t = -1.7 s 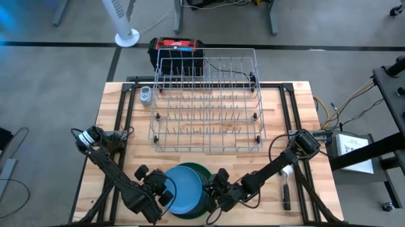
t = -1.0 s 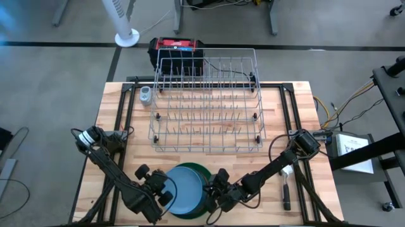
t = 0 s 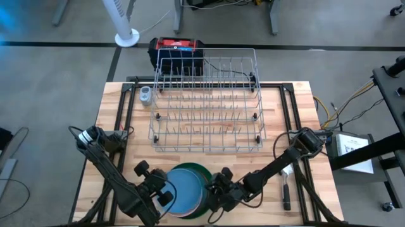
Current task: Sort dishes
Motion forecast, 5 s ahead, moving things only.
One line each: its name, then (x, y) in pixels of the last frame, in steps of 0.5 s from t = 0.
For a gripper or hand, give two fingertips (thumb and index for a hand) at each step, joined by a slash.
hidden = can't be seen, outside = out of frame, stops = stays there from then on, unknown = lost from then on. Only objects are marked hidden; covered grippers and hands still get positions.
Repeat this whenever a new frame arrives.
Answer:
blue plate: (178, 192) (183, 186) (188, 180) (191, 163) (185, 110) (178, 76) (189, 59) (185, 57) (185, 59) (183, 55) (185, 59)
human hand: outside outside outside outside outside outside outside (144, 219)/(142, 205) (140, 209)/(142, 194) (136, 196)/(143, 181) (139, 192)/(146, 178)
robot's left gripper: (166, 173)/(166, 173) (169, 172)/(169, 172) (175, 171)/(175, 171) (179, 152)/(179, 152) (166, 91)/(166, 91) (168, 58)/(168, 58) (176, 41)/(176, 41) (175, 40)/(175, 40) (177, 39)/(177, 39) (177, 36)/(177, 36) (180, 40)/(180, 40)
robot's right gripper: (205, 187)/(205, 187) (214, 181)/(214, 181) (217, 182)/(217, 182) (222, 170)/(222, 170) (231, 156)/(231, 156) (233, 125)/(233, 125) (233, 104)/(233, 104) (236, 99)/(236, 99) (236, 99)/(236, 99) (236, 102)/(236, 102) (236, 105)/(236, 105)

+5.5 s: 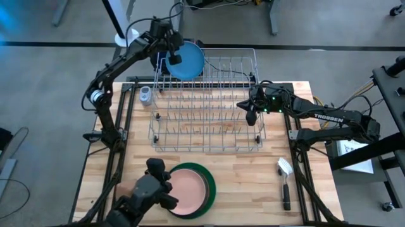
blue plate: (185, 61) (185, 62) (185, 66) (185, 68) stops
human hand: (141, 190)/(147, 177) (142, 191)/(147, 177) (142, 193)/(149, 179) (143, 195)/(149, 181) (142, 196)/(147, 183) (141, 198)/(145, 184) (140, 199)/(144, 185) outside outside outside outside
robot's left gripper: (181, 42)/(181, 42) (181, 44)/(181, 44) (181, 49)/(181, 49) (180, 51)/(180, 51) (180, 53)/(180, 54) (178, 53)/(179, 57) (172, 54)/(174, 60) (166, 55)/(169, 62) (174, 59)/(177, 66) (193, 84)/(194, 92) (201, 107)/(204, 116)
robot's right gripper: (236, 105)/(236, 105) (236, 105)/(236, 105) (236, 105)/(236, 105) (236, 105)/(236, 105) (236, 105)/(236, 105) (236, 105)/(236, 105) (236, 105)/(236, 105) (237, 105)/(237, 105) (237, 106)/(237, 106) (235, 113)/(235, 113) (232, 131)/(232, 131)

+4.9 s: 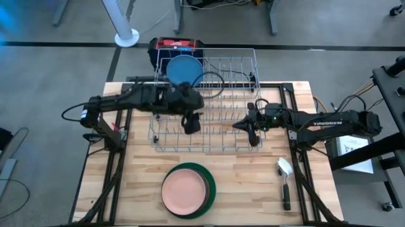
robot's left gripper: (200, 104)/(202, 112) (206, 124)/(210, 133) (201, 147)/(206, 154) (167, 182)/(175, 187) (161, 184)/(169, 186) (156, 174)/(163, 178) (161, 169)/(167, 175) (151, 184)/(156, 191) (152, 188)/(157, 194) (155, 187)/(159, 192) (157, 184)/(162, 189)
robot's right gripper: (232, 126)/(232, 126) (235, 145)/(235, 145) (251, 145)/(251, 145) (252, 147)/(252, 147) (252, 147)/(252, 147) (250, 143)/(250, 143) (244, 145)/(244, 145) (245, 142)/(245, 142) (240, 163)/(240, 163) (234, 172)/(234, 172) (223, 181)/(223, 181)

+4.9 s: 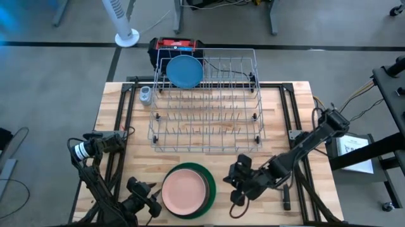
pink plate: (184, 192) (184, 192) (184, 192) (184, 192) (184, 192) (182, 194) (181, 195) (183, 195) (185, 194) (190, 193) (193, 188)
robot's left gripper: (157, 184)/(162, 189) (158, 181)/(163, 185) (161, 183)/(166, 188) (163, 184)/(167, 189) (164, 179)/(168, 184) (164, 180)/(169, 184) (167, 181)/(167, 181) (166, 178)/(166, 178) (170, 176)/(170, 177) (178, 175)/(178, 175) (182, 175)/(182, 175)
robot's right gripper: (224, 180)/(224, 180) (219, 183)/(219, 183) (219, 182)/(219, 182) (219, 183)/(219, 183) (219, 183)/(219, 183) (219, 182)/(219, 182) (219, 182)/(219, 182) (219, 182)/(219, 182) (216, 184)/(216, 184) (209, 188)/(210, 180) (208, 186)/(209, 176)

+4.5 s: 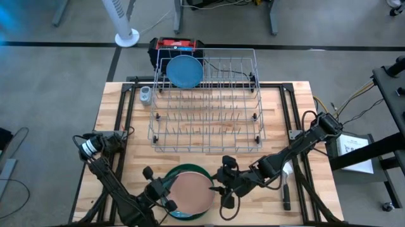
pink plate: (190, 193) (193, 188) (196, 183) (198, 181) (205, 173) (219, 141) (228, 95) (227, 63) (228, 58) (228, 57) (228, 60)
robot's left gripper: (178, 175)/(178, 175) (182, 175)/(182, 175) (183, 175)/(183, 175) (180, 169)/(185, 176) (176, 165)/(182, 174) (173, 160)/(179, 168) (164, 146)/(170, 154) (161, 136)/(167, 144) (157, 110)/(164, 116) (145, 88)/(154, 93) (141, 83)/(150, 88)
robot's right gripper: (209, 188)/(210, 180) (208, 186)/(209, 176) (208, 179)/(208, 178) (208, 179)/(209, 178) (217, 170)/(217, 169) (230, 142)/(231, 141) (245, 87)/(246, 86) (239, 64)/(240, 63) (240, 57)/(241, 56) (240, 64)/(241, 64) (236, 72)/(237, 73)

